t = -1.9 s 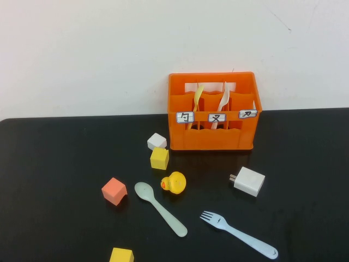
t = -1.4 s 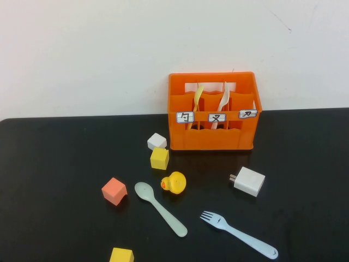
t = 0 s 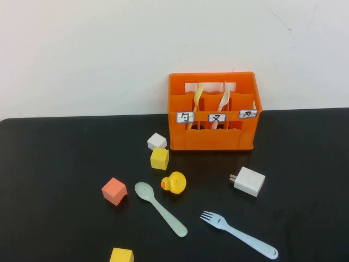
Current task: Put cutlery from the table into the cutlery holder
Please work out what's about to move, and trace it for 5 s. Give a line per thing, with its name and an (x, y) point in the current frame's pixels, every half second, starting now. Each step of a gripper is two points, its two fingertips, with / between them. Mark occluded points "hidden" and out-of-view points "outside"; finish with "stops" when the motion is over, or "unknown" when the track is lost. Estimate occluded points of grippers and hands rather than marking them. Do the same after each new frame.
pale green spoon: (160, 209) (160, 209) (160, 209) (160, 209) (160, 209) (160, 209) (160, 209) (160, 209) (160, 209) (160, 209) (155, 213)
robot's left gripper: outside outside outside outside (13, 242)/(14, 242) (88, 233)/(88, 233) (138, 212)/(138, 212) (158, 208)/(165, 205) (157, 216)/(177, 206) (160, 215)/(180, 208) (142, 223)/(162, 219)

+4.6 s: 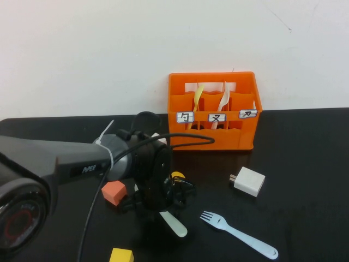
pale green spoon: (160, 209) (153, 215) (145, 218) (137, 212) (128, 207) stops
robot's left gripper: (159, 215)/(179, 208) (143, 223)/(163, 219) (149, 225)/(157, 224) (146, 225)/(153, 225) (141, 194)/(142, 194) (131, 173)/(132, 173) (135, 199)/(135, 199) (122, 204)/(124, 203) (124, 198)/(140, 193) (122, 202)/(138, 198) (127, 200)/(133, 199)

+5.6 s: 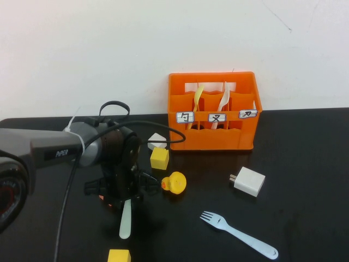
pale green spoon: (128, 206) (128, 205) (134, 160) (146, 90) (178, 52) (182, 64) (178, 79) (188, 106) stops
robot's left gripper: (125, 203)/(138, 202) (129, 203)/(135, 202) (131, 170)/(137, 169) (146, 85)/(152, 83) (181, 39)/(186, 38) (173, 59)/(178, 60) (169, 65)/(174, 65) (170, 65)/(183, 67) (127, 79)/(127, 79) (66, 156)/(66, 156) (17, 219)/(17, 219)

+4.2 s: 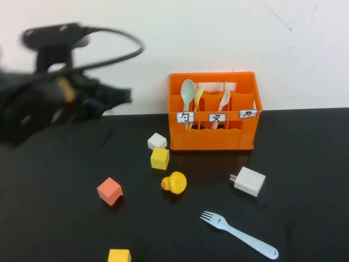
light blue fork: (239, 235) (239, 235) (239, 235) (239, 235) (239, 235) (239, 235) (240, 234) (241, 231) (241, 230) (239, 231) (232, 219)
robot's left gripper: (104, 98)/(104, 98) (42, 180)/(42, 180) (21, 242)/(22, 241) (21, 236)/(21, 236) (21, 236)/(21, 236) (25, 235)/(25, 235) (25, 232)/(25, 232) (23, 230)/(23, 230) (26, 230)/(27, 230) (30, 233)/(31, 233) (30, 233)/(31, 233)
robot's right gripper: outside outside outside (304, 236)/(304, 236) (260, 223)/(260, 223) (235, 238)/(242, 220) (231, 246)/(239, 227) (233, 244)/(238, 232) (235, 239)/(237, 234) (232, 238)/(235, 233) (227, 226)/(230, 221)

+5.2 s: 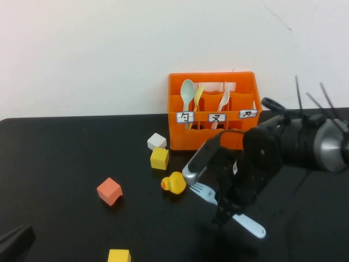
light blue fork: (228, 210) (214, 150) (201, 65) (215, 42) (219, 52) (221, 81) (225, 115) stops
robot's right gripper: (221, 209)/(224, 204) (207, 151)/(210, 146) (202, 35)/(208, 31) (212, 31)/(218, 29) (213, 54)/(218, 52) (207, 72)/(217, 70) (198, 52)/(211, 47) (240, 35)/(240, 35) (302, 164)/(302, 164) outside outside

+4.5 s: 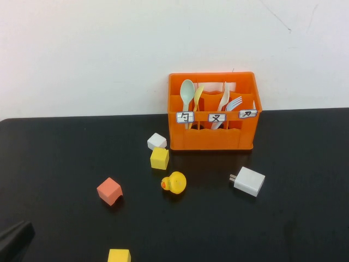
robot's left gripper: (29, 229)/(30, 229) (30, 230)/(31, 230) (30, 238)/(30, 238) (30, 239)/(30, 239) outside outside outside outside outside stops

